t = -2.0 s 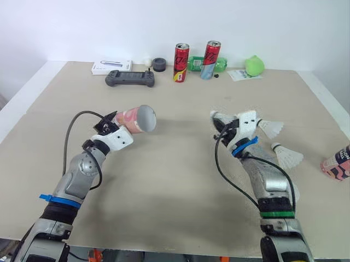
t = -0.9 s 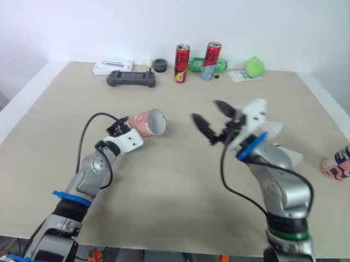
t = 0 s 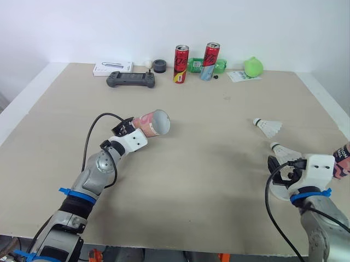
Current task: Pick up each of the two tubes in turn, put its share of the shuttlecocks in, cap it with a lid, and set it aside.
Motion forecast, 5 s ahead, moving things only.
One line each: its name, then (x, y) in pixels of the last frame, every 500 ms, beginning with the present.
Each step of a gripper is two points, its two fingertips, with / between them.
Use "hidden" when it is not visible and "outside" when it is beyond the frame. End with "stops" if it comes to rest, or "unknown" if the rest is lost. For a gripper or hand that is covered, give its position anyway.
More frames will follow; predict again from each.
white shuttlecock: (286, 156) (282, 152) (214, 129) hidden hidden hidden hidden hidden hidden hidden hidden
white shuttlecock: (269, 127) (269, 127) (269, 127) (269, 127) (269, 127) (267, 126) (254, 122) (204, 108) (172, 117) hidden hidden
right gripper: (270, 156)/(297, 154) (271, 150)/(282, 146) (208, 136)/(214, 132) (224, 130)/(236, 127) (241, 125)/(257, 122) (251, 123)/(264, 120) (244, 121)/(251, 118) (198, 115)/(204, 110) (170, 126)/(177, 111) (153, 126)/(157, 117) (148, 125)/(149, 121)

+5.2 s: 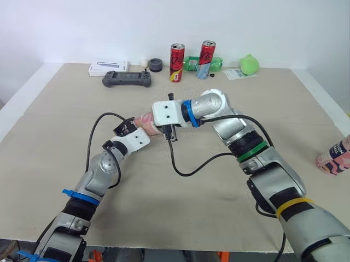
pink patterned shuttlecock tube: (147, 124) (154, 125) (160, 133) (167, 141) (171, 147) (176, 148) stops
white shuttlecock: hidden (162, 120) (166, 126) (170, 132) (172, 136) (177, 138) hidden hidden hidden hidden hidden
round white plastic lid: hidden (283, 188) (281, 188) (279, 187) (266, 173) (185, 121) (178, 127) (178, 129) (179, 131) stops
left gripper: (135, 117)/(143, 134) (143, 121)/(156, 137) (151, 132)/(166, 147) (160, 144)/(176, 157) (166, 153)/(183, 165) (170, 153)/(187, 166) stops
right gripper: (147, 125)/(148, 121) (186, 123)/(186, 117) (217, 142)/(217, 138) (247, 162)/(248, 158) (261, 164)/(262, 162) (178, 110)/(177, 105) (169, 118)/(168, 114) (169, 121)/(168, 117) (170, 125)/(168, 120) (170, 127)/(169, 123) (171, 127)/(169, 123)

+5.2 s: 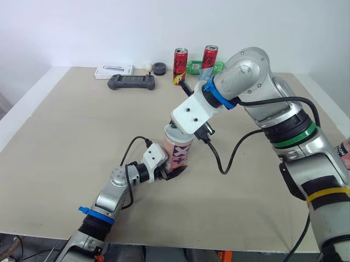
right gripper: (172, 128)/(170, 123) (172, 130)/(170, 126) (170, 129)/(169, 125) (168, 123)/(166, 119) (167, 119)/(165, 115) (169, 124)/(167, 120) (170, 128)/(168, 124) (173, 131)/(157, 109) (175, 131)/(170, 123) (172, 137)/(170, 134) (168, 131)/(164, 116)

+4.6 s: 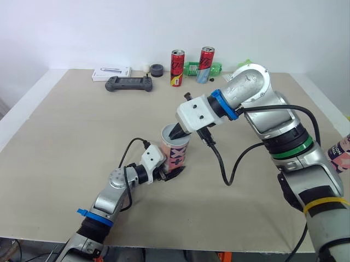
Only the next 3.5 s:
pink patterned shuttlecock tube: (174, 149) (175, 150) (167, 152) (156, 150) (150, 149) (151, 148) (253, 121) (301, 126)
round white plastic lid: (176, 135) (176, 136) (167, 138) (155, 136) (148, 134) (150, 135) (262, 105) (316, 111)
left gripper: (169, 154)/(185, 166) (169, 155)/(185, 168) (158, 159)/(169, 178) (142, 162)/(155, 180) (133, 162)/(147, 180) (134, 157)/(148, 175) (170, 132)/(184, 151) (184, 132)/(197, 152)
right gripper: (171, 139)/(169, 136) (168, 131)/(165, 114) (181, 175)/(186, 155) (154, 174)/(162, 155) (139, 172)/(147, 155) (141, 171)/(148, 156) (231, 134)/(251, 128) (272, 133)/(293, 132)

